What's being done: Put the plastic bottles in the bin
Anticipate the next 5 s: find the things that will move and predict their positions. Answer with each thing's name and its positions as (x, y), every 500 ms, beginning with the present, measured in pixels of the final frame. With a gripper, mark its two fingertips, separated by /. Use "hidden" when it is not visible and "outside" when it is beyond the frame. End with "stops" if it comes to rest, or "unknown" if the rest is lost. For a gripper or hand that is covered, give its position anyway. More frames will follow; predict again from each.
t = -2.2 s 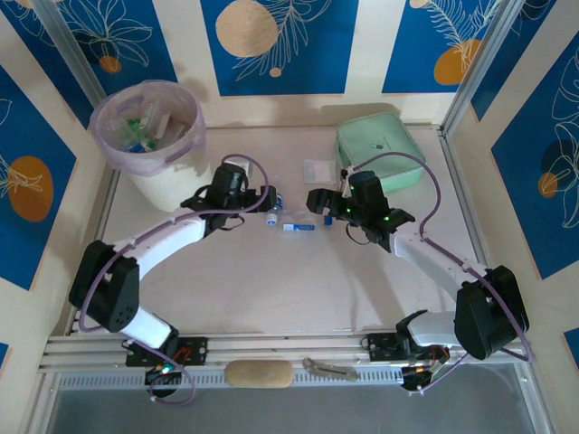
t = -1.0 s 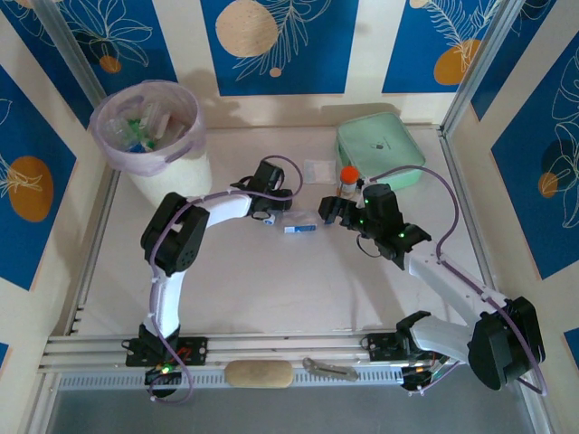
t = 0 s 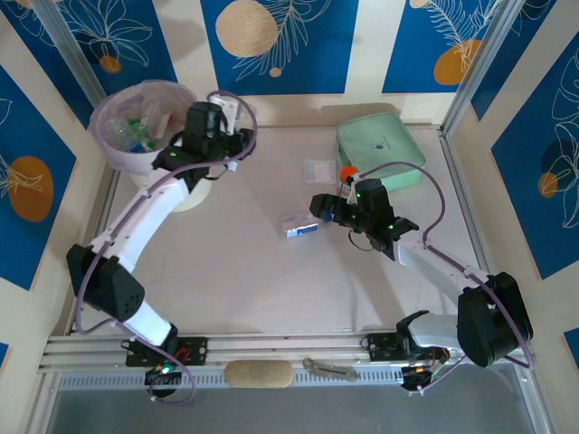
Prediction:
clear plastic bottle with white cap: (230, 131) (177, 101) (166, 95) (174, 107) (180, 121) stops
robot's left gripper: (231, 132)/(250, 135) (161, 94)/(183, 95) (157, 96)/(177, 96) (160, 107)/(181, 106) (142, 103)/(179, 101) (93, 111)/(132, 99) (107, 124)/(137, 107) (141, 117)/(171, 105) (162, 115)/(192, 106) (166, 105)/(201, 101) (240, 174)/(267, 177)
robot's right gripper: (316, 202)/(341, 208) (315, 200)/(340, 206) (322, 197)/(348, 203) (326, 200)/(352, 207) (326, 201)/(352, 207) (324, 203)/(350, 209) (324, 202)/(350, 208) (324, 202)/(350, 208) (324, 201)/(350, 208) (327, 198)/(353, 205) (337, 192)/(362, 202)

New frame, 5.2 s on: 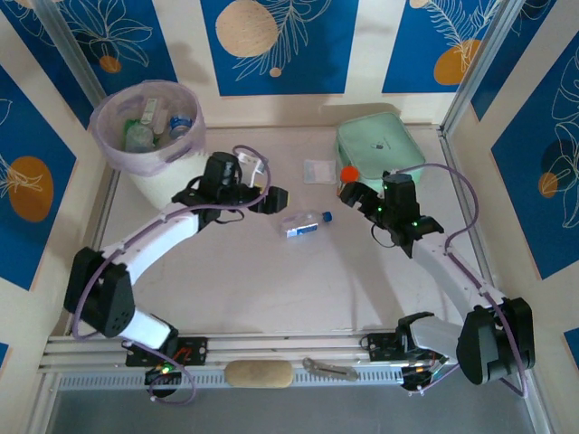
clear plastic bottle with blue cap: (304, 223) (304, 223) (304, 224) (305, 226) (302, 227) (265, 186) (200, 116) (181, 115) (161, 115) (157, 121) (159, 128)
robot's left gripper: (263, 190)/(287, 197) (295, 201)/(315, 215) (300, 219)/(317, 237) (300, 225)/(310, 241) (295, 226)/(303, 237) (257, 190)/(269, 196) (199, 122)/(213, 124) (161, 94)/(175, 93) (152, 114)/(166, 113) (141, 115)/(174, 113) (137, 109)/(173, 104)
robot's right gripper: (348, 192)/(372, 206) (370, 202)/(392, 222) (373, 206)/(394, 226) (372, 205)/(392, 226) (364, 203)/(384, 222) (328, 202)/(349, 216) (314, 201)/(336, 212) (315, 198)/(338, 209) (320, 198)/(343, 209) (322, 199)/(345, 210) (328, 199)/(352, 210)

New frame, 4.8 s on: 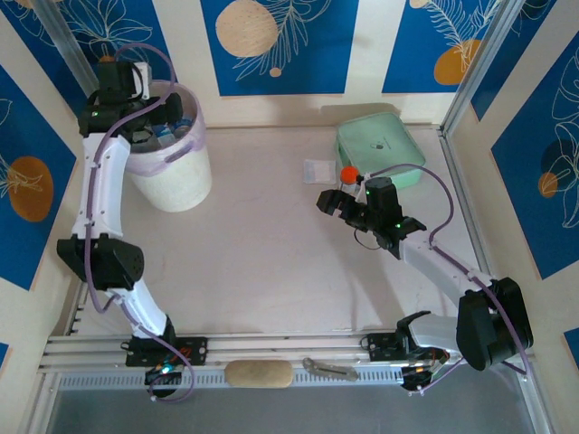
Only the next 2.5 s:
robot's left gripper: (137, 110)/(173, 106) (155, 143)/(186, 138) (179, 205)/(209, 199) (171, 206)/(204, 206) (175, 204)/(207, 208) (171, 208)/(203, 210)
robot's right gripper: (322, 200)/(345, 210) (349, 195)/(374, 207) (365, 193)/(395, 199) (367, 204)/(397, 207) (368, 198)/(398, 199) (373, 203)/(403, 205)

